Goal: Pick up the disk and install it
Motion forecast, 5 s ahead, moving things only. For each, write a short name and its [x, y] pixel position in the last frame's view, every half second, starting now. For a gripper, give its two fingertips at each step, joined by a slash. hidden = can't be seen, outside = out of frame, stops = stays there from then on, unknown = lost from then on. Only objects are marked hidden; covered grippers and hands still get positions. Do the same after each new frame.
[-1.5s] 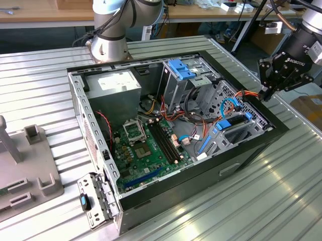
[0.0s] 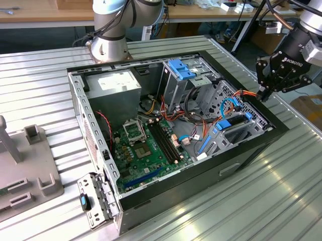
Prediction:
orange-wired power cable with black connector: [235, 103] [235, 103] [234, 103] [234, 104] [233, 104] [232, 104] [231, 105] stops
gripper: [261, 97]/[263, 97] [260, 97]/[262, 98] [259, 97]/[261, 98] [257, 98]/[260, 99] [256, 98]/[259, 99] [255, 99]/[257, 100] [253, 99]/[255, 100] [251, 100]/[253, 101] stops

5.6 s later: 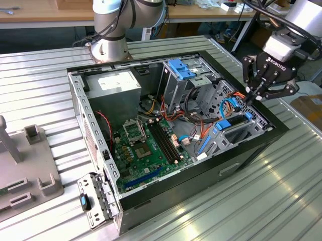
orange-wired power cable with black connector: [229, 106] [229, 106] [229, 106] [229, 106] [228, 107] [227, 108] [226, 110] [226, 111] stops
gripper: [249, 101]/[251, 102] [248, 101]/[250, 102] [248, 101]/[250, 102] [246, 101]/[248, 103] [244, 102]/[245, 104] [243, 103]/[244, 105] [243, 106]/[245, 108] [242, 109]/[244, 111] [241, 109]/[242, 111] [239, 111]/[241, 113] [239, 111]/[241, 113]

